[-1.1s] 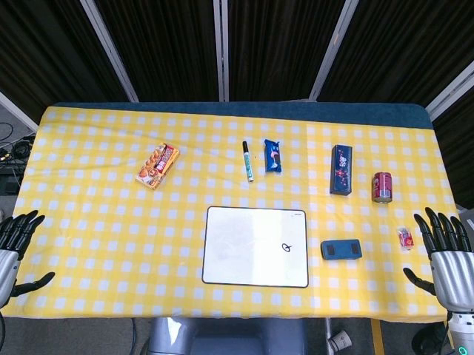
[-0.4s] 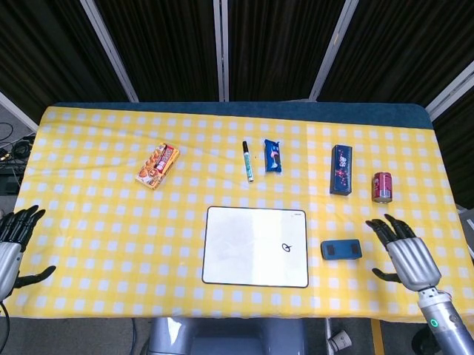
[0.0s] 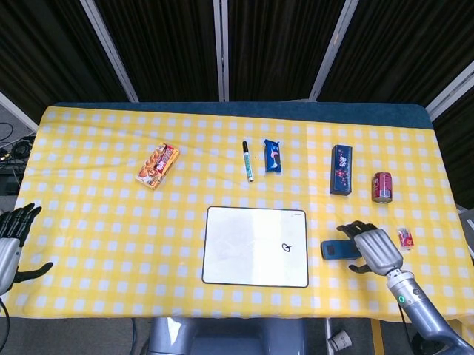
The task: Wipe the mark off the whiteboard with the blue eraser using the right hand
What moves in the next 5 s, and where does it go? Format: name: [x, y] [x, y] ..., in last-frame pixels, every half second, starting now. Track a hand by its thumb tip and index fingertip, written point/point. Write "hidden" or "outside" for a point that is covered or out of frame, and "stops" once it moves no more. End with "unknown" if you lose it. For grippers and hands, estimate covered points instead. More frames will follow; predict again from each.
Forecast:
blue eraser: [341, 249] [341, 249] [340, 248] [319, 241] [298, 237] [292, 245] [290, 260] [291, 241] [286, 252] [280, 270] [290, 237]
left robot hand: [53, 263]/[41, 207] [54, 264]/[44, 208] [58, 265]/[49, 209] stops
right robot hand: [350, 266]/[337, 229] [347, 266]/[335, 231] [339, 260]/[332, 234] [318, 252]/[313, 229] [297, 248]/[290, 225] [292, 256]/[283, 233] [290, 271]/[281, 249] [286, 251]/[284, 230] [280, 263]/[278, 242] [276, 282]/[269, 258] [285, 248]/[282, 227]

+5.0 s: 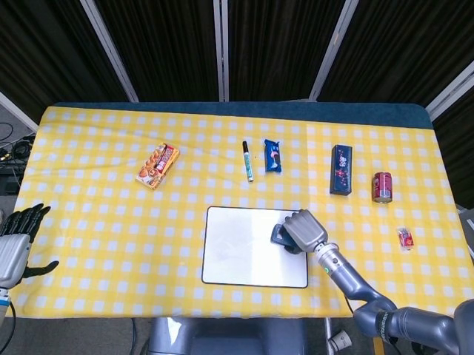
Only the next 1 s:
blue eraser: [290, 237] [316, 226] [325, 231]
right robot hand: [285, 248]/[282, 227] [311, 237]/[309, 216] [330, 251]/[316, 206]

